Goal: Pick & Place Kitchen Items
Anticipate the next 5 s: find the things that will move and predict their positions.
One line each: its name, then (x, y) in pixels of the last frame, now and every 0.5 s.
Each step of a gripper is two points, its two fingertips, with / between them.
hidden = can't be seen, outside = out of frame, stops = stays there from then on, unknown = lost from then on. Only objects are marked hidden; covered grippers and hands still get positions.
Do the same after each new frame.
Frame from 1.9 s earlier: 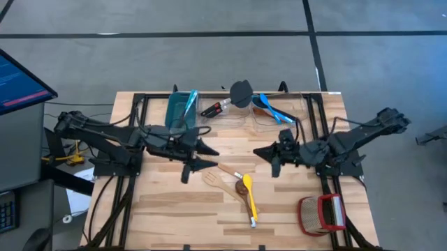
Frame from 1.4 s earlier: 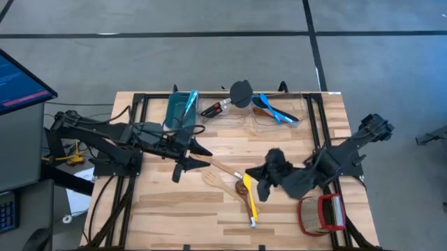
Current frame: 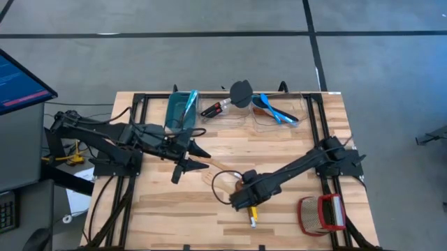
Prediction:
yellow plastic spoon: (251, 196) (251, 196) (251, 196) (252, 196) (255, 192) (260, 171) (265, 143) (270, 114) (264, 95) (264, 91) (265, 99)
robot's left gripper: (211, 158)/(209, 166) (211, 158)/(209, 166) (210, 158)/(209, 166) (210, 158)/(209, 167) (210, 158)/(208, 167) (210, 158)/(208, 167) (210, 158)/(208, 167) (210, 157)/(209, 166) (211, 141)/(212, 149) (211, 123)/(213, 131) (208, 110)/(211, 117)
robot's right gripper: (254, 196)/(256, 195) (249, 195)/(254, 193) (248, 198)/(252, 196) (251, 196)/(252, 196) (255, 195)/(256, 194) (257, 173)/(258, 173) (266, 141)/(267, 140) (268, 113)/(269, 112) (263, 92)/(263, 91) (261, 90)/(262, 89) (261, 97)/(261, 96)

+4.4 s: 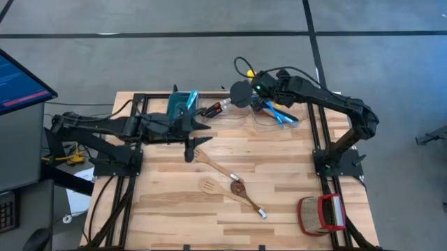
yellow plastic spoon: (264, 89) (265, 98) (268, 103) (267, 106) (266, 108) (266, 108) (265, 110) stops
robot's left gripper: (211, 128)/(213, 136) (209, 111)/(212, 118) (208, 109)/(211, 117) (208, 109)/(211, 117) (208, 109)/(211, 117) (208, 110)/(212, 117) (208, 109)/(211, 117) (209, 111)/(212, 118) (211, 118)/(213, 126) (212, 135)/(213, 141) (211, 153)/(210, 160)
robot's right gripper: (262, 89)/(263, 88) (260, 98)/(261, 97) (264, 100)/(265, 100) (263, 105)/(265, 103) (257, 103)/(261, 99) (260, 89)/(264, 85) (262, 102)/(265, 98) (255, 123)/(256, 121) (246, 139)/(246, 139) (247, 158)/(247, 158) (253, 173)/(253, 173)

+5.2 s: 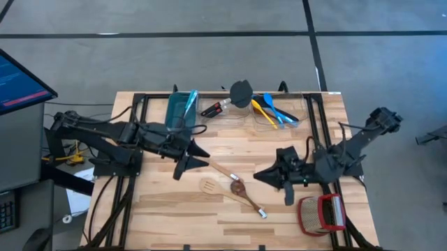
robot's left gripper: (210, 156)/(209, 163) (209, 161)/(208, 168) (209, 161)/(208, 168) (209, 161)/(208, 168) (208, 161)/(207, 169) (208, 161)/(207, 169) (208, 161)/(207, 169) (208, 161)/(207, 169) (208, 161)/(207, 169) (207, 163)/(206, 171) (206, 166)/(206, 173)
robot's right gripper: (255, 176)/(255, 176) (241, 193)/(241, 193) (252, 218)/(252, 218) (247, 211)/(247, 211) (252, 205)/(254, 202) (254, 209)/(256, 206) (255, 204)/(257, 201) (248, 203)/(250, 201) stops

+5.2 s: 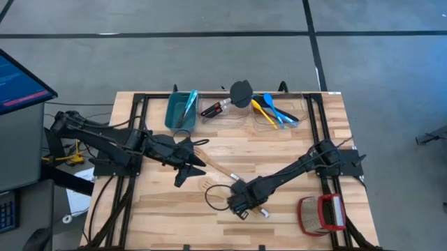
dark brown wooden spoon: (249, 199) (246, 188) (243, 176) (257, 144) (269, 114) (275, 96) (275, 99) (275, 102) (275, 104) (277, 103) (279, 102)
robot's left gripper: (206, 166)/(206, 173) (206, 166)/(206, 173) (206, 166)/(206, 173) (202, 172)/(201, 179) (202, 171)/(200, 178) (204, 167)/(202, 174) (207, 150)/(207, 158) (208, 150)/(208, 157) (208, 148)/(208, 156) stops
robot's right gripper: (249, 202)/(249, 201) (246, 200)/(246, 199) (244, 176)/(244, 174) (255, 142)/(256, 141) (259, 113)/(260, 112) (272, 93)/(273, 92) (270, 101)/(270, 99) (270, 103)/(270, 102) (267, 107)/(267, 106) (280, 97)/(281, 96) (275, 97)/(276, 96)

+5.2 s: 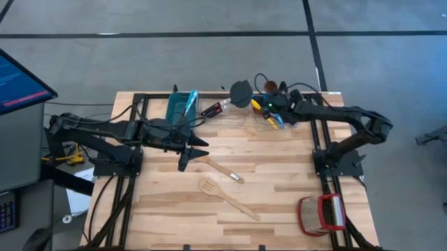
robot's left gripper: (209, 145)/(209, 152) (209, 145)/(209, 152) (209, 145)/(209, 152) (208, 151)/(208, 158) (206, 164)/(204, 171) (201, 178)/(198, 185) (202, 176)/(199, 183) (202, 176)/(199, 183) (207, 164)/(205, 171) (214, 152)/(213, 159) (208, 158)/(207, 164)
robot's right gripper: (275, 99)/(276, 98) (272, 105)/(275, 103) (271, 105)/(279, 99) (254, 114)/(257, 110) (245, 135)/(246, 133) (236, 155)/(237, 152) (238, 166)/(239, 163) (237, 162)/(238, 159) (235, 153)/(236, 150) (238, 157)/(239, 154) (250, 158)/(251, 156)

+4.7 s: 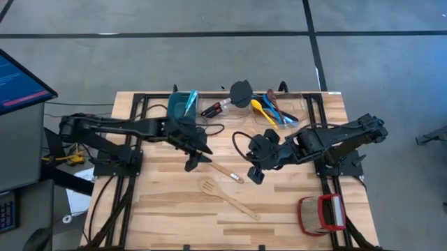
robot's left gripper: (213, 154)/(212, 161) (206, 161)/(206, 167) (206, 161)/(204, 168) (205, 160)/(203, 167) (192, 150)/(191, 158) (178, 141)/(177, 149) (175, 140)/(174, 147) stops
robot's right gripper: (244, 158)/(246, 156) (249, 165)/(250, 162) (248, 173)/(249, 171) (240, 176)/(241, 173) (230, 176)/(231, 173) (215, 164)/(216, 162) (203, 159)/(204, 159) (196, 165)/(196, 165) (210, 159)/(210, 159) (212, 168)/(212, 168) (217, 161)/(217, 161)

